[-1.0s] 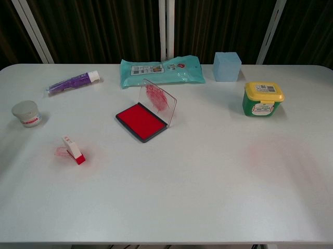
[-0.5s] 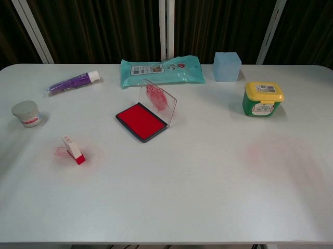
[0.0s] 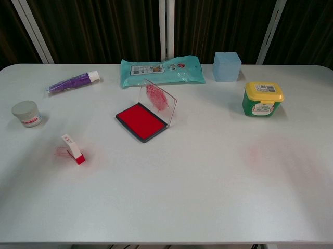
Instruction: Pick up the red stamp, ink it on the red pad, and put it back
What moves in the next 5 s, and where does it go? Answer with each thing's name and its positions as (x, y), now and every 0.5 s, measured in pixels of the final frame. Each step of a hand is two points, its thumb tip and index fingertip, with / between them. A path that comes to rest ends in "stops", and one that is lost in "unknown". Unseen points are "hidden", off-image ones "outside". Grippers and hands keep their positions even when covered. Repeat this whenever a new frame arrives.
white and red stamp: (74, 150) (74, 150) (74, 150) (74, 150) (74, 150) (73, 150) (72, 150) (72, 149) (96, 126) (126, 109) (145, 106)
left robot hand: outside (19, 119)/(58, 74) (47, 145)/(81, 114) (66, 158)/(92, 139) (71, 155)/(85, 144) (73, 157)/(82, 148) (74, 156)/(81, 148) (75, 155)/(81, 147) (100, 132)/(104, 123) (131, 113)/(134, 105) (150, 109)/(152, 101)

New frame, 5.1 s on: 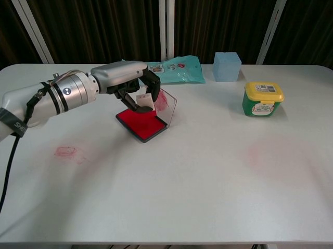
white and red stamp: (147, 106) (149, 112) (148, 117) (148, 109) (108, 115) (71, 136) (65, 142) (65, 143) stops
left robot hand: (152, 109)/(153, 101) (155, 116)/(156, 109) (154, 121)/(156, 114) (153, 112)/(155, 104) (114, 119)/(115, 111) (77, 140)/(78, 131) (72, 144)/(74, 136) (71, 144)/(77, 136) (71, 143)/(80, 135) (70, 144)/(81, 134) (68, 149)/(81, 133)

